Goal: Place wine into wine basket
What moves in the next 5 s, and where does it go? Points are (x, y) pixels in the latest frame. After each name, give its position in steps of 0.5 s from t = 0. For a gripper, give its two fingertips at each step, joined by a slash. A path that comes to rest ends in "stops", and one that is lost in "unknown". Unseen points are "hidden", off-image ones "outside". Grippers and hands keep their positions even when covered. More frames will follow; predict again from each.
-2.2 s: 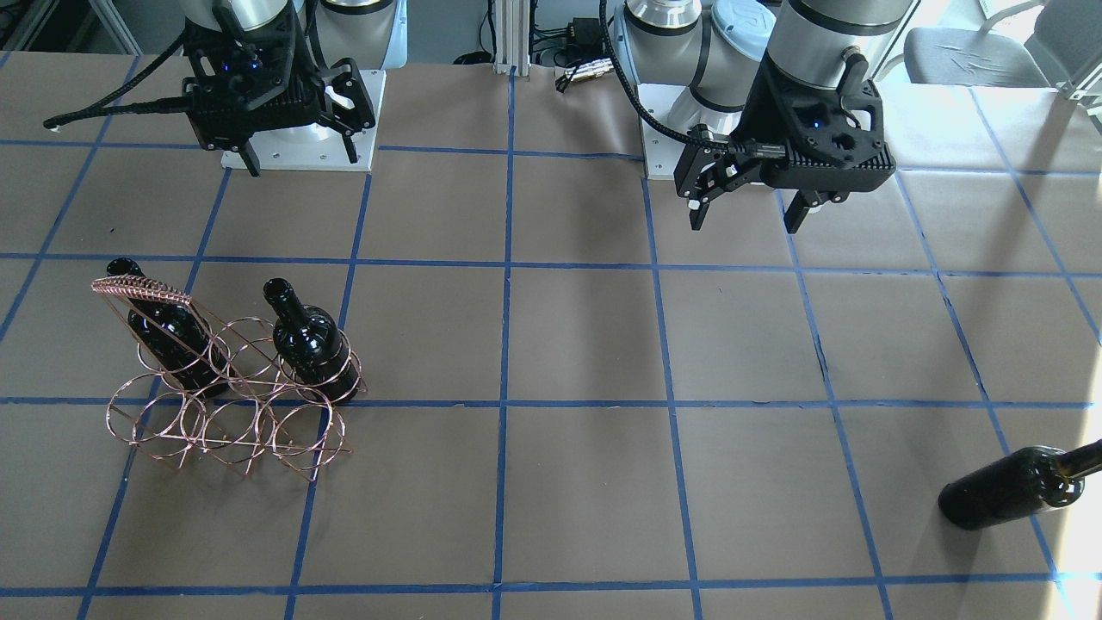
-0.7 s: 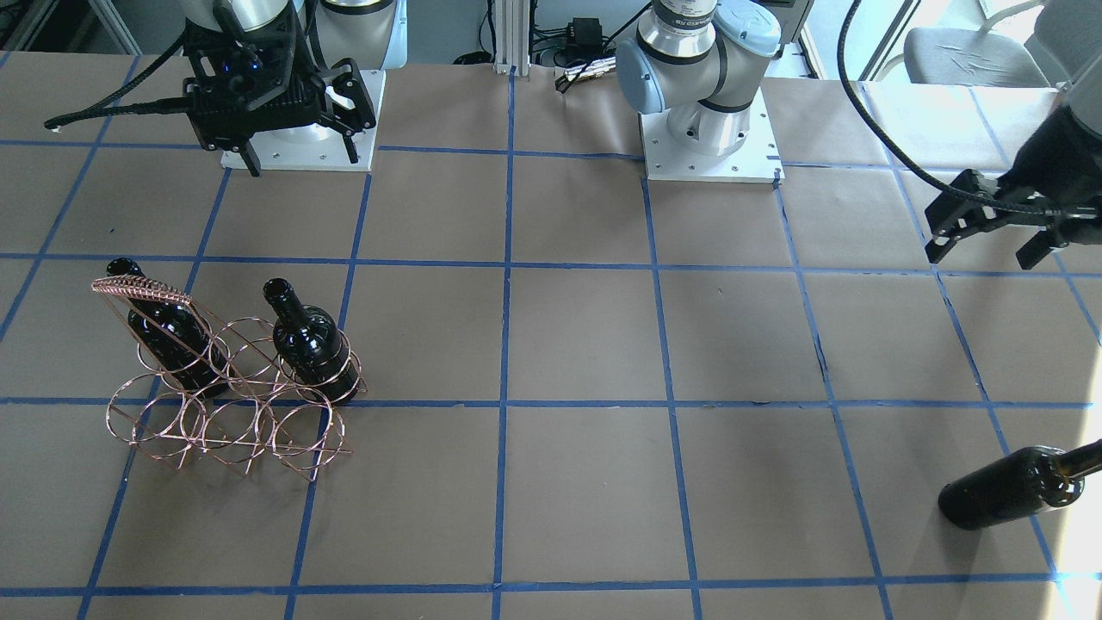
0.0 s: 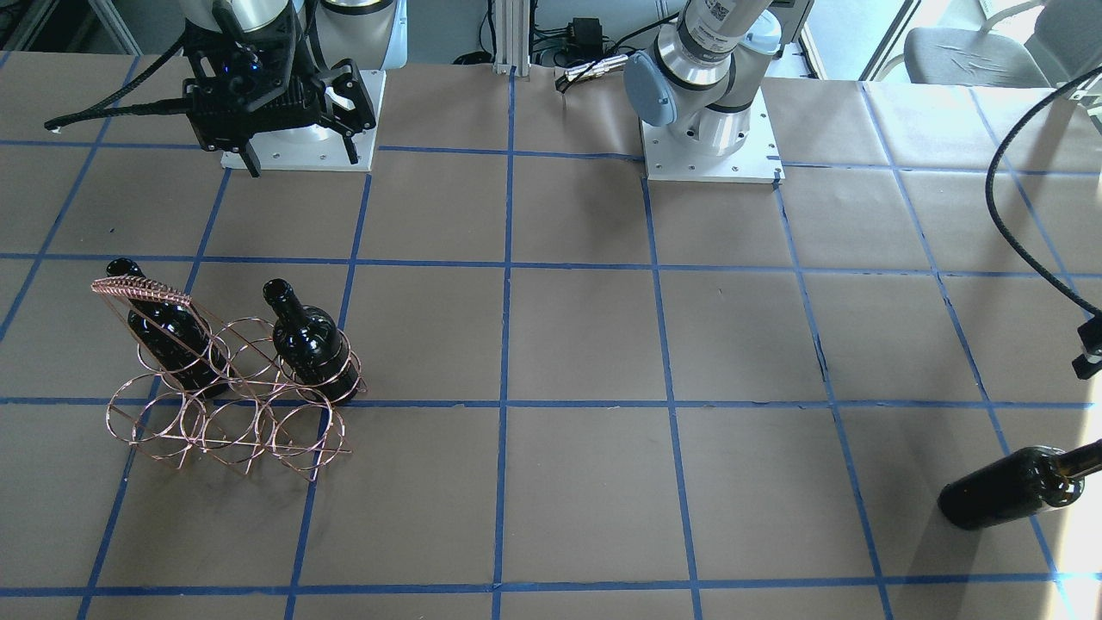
dark wine bottle: (1018, 484) (1018, 484) (1018, 484) (1014, 482) (993, 474) (852, 416) (711, 357) (645, 327) (627, 314) (609, 302) (606, 300)
robot's left gripper: outside/(1079, 370) outside/(1070, 434) outside/(1053, 454) (1100, 473)/(1065, 466) (1075, 469)/(1048, 464) (932, 439)/(905, 434) (754, 356)/(729, 355) (636, 279)/(612, 278) (631, 271)/(607, 271) (638, 277)/(615, 276) (646, 280)/(612, 280)

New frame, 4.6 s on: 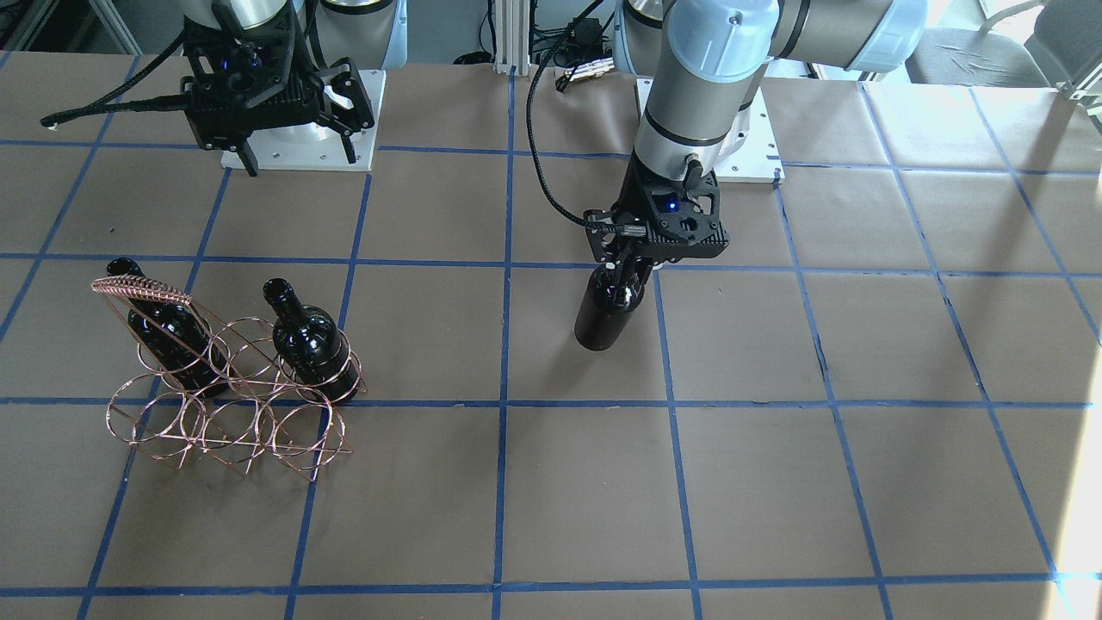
dark wine bottle: (606, 300) (606, 300) (606, 300) (606, 300) (606, 300) (606, 300) (606, 300) (606, 300) (606, 300) (606, 300) (585, 293)
robot's left gripper: (639, 277)/(616, 277) (654, 279)/(605, 279) (720, 271)/(647, 276) (836, 230)/(759, 238) (850, 187)/(773, 196) (907, 175)/(833, 190) (937, 166)/(863, 182) (959, 156)/(881, 173) (966, 149)/(885, 167) (958, 150)/(878, 168) (912, 158)/(834, 178)
robot's right gripper: (354, 164)/(267, 177) (356, 163)/(267, 175) (377, 156)/(288, 172) (435, 157)/(347, 174) (517, 159)/(437, 169) (554, 187)/(476, 196) (610, 214)/(537, 220) (646, 237)/(576, 242) (649, 248)/(585, 252) (644, 252)/(588, 255) (631, 254)/(606, 256)

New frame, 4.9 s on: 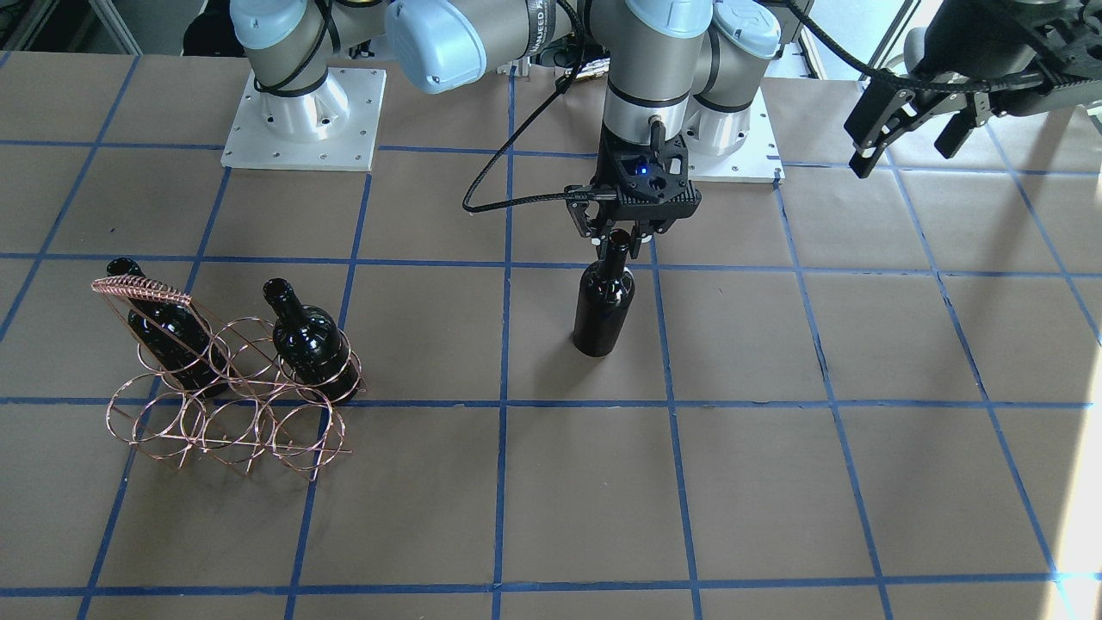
dark wine bottle: (606, 300) (529, 276) (451, 253) (374, 229) (300, 207) (241, 203) (221, 244) (209, 276) (210, 289) (213, 302) (219, 315)
robot's left gripper: (933, 154)/(856, 174) (887, 164)/(809, 185) (882, 165)/(804, 185) (845, 171)/(766, 189) (801, 196)/(716, 199) (789, 224)/(704, 222) stops
robot's right gripper: (634, 254)/(602, 256) (629, 251)/(604, 252) (547, 226)/(520, 226) (378, 157)/(346, 158) (306, 110)/(272, 111) (227, 148)/(193, 148) (200, 197)/(166, 197) (190, 219)/(156, 220) (188, 235)/(154, 236) (188, 248)/(154, 249) (196, 268)/(163, 269)

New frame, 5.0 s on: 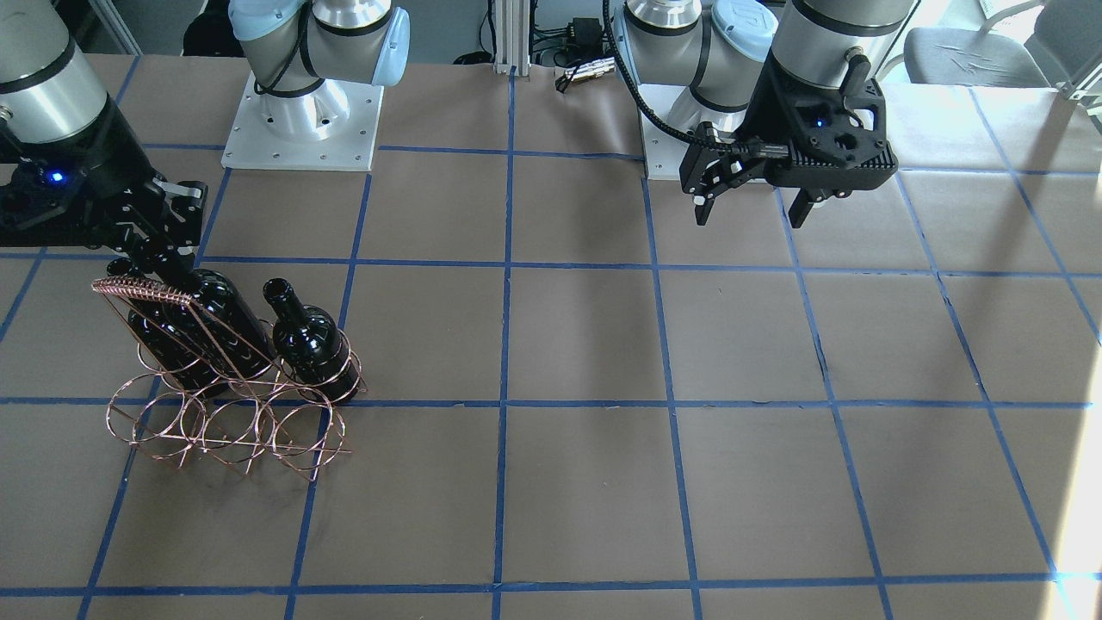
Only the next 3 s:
dark wine bottle: (219, 315) (227, 323) (235, 330) stops
robot's right gripper: (196, 268)/(163, 269) (211, 288)/(180, 290) (229, 295)/(200, 297) (237, 288)/(182, 291) (242, 208)/(141, 214) (275, 152)/(170, 161) (298, 162)/(195, 170)

